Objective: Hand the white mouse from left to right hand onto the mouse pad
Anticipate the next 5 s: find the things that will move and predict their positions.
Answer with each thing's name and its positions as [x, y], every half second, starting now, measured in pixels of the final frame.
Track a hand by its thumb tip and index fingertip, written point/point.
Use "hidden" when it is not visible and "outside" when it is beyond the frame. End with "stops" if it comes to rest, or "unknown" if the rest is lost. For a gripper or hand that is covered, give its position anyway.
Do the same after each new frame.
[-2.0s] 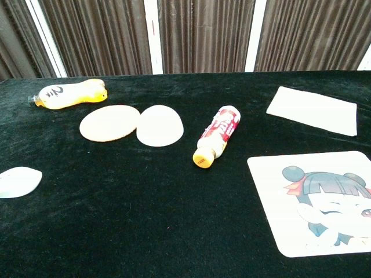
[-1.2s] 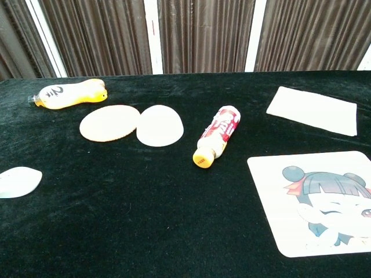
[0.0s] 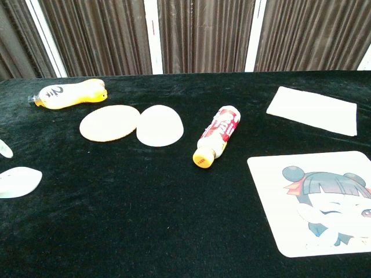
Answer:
white computer mouse: [17, 182] [17, 182] [23, 172] [61, 151] [127, 144] [168, 165] [195, 179] [197, 192] stops
left robot hand: [0, 194]/[10, 155] [0, 198]/[19, 164] [8, 188]/[26, 158] [47, 166]/[67, 136] [110, 153]/[135, 125] [150, 172]/[178, 149] [177, 183]/[204, 162] [161, 174]/[208, 128] [65, 158]/[108, 87] [0, 158]/[15, 78] outside

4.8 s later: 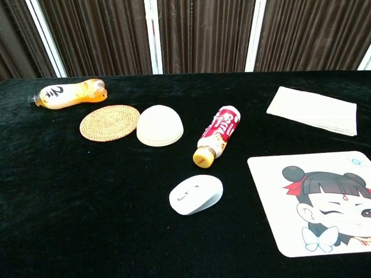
white computer mouse: [196, 195] [196, 195] [196, 195] [196, 195] [196, 195] [196, 195] [197, 197] [229, 172] [276, 173] [312, 183] [312, 195]
right robot hand: outside outside [222, 219]/[192, 162] [212, 222]/[185, 172] [208, 222]/[182, 176] [205, 219]/[183, 178] [204, 216]/[186, 181] [236, 191]/[217, 156] [280, 193]/[263, 155] [315, 202]/[299, 166] [321, 212]/[301, 171]

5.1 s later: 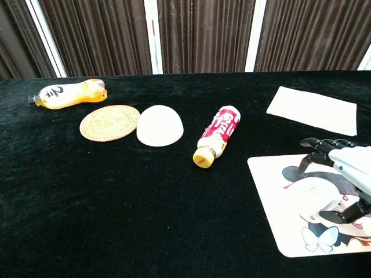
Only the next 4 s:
white computer mouse: [311, 197] [309, 197] [306, 193] [305, 187] [308, 178] [314, 174] [319, 172] [323, 172] [323, 172]
right robot hand: [321, 214]/[301, 171] [325, 221]/[297, 162] [301, 215]/[276, 162] [288, 205]/[265, 154] [287, 188]/[268, 139] [289, 173]/[273, 127] [294, 163]/[282, 118] [297, 165]/[279, 114] outside

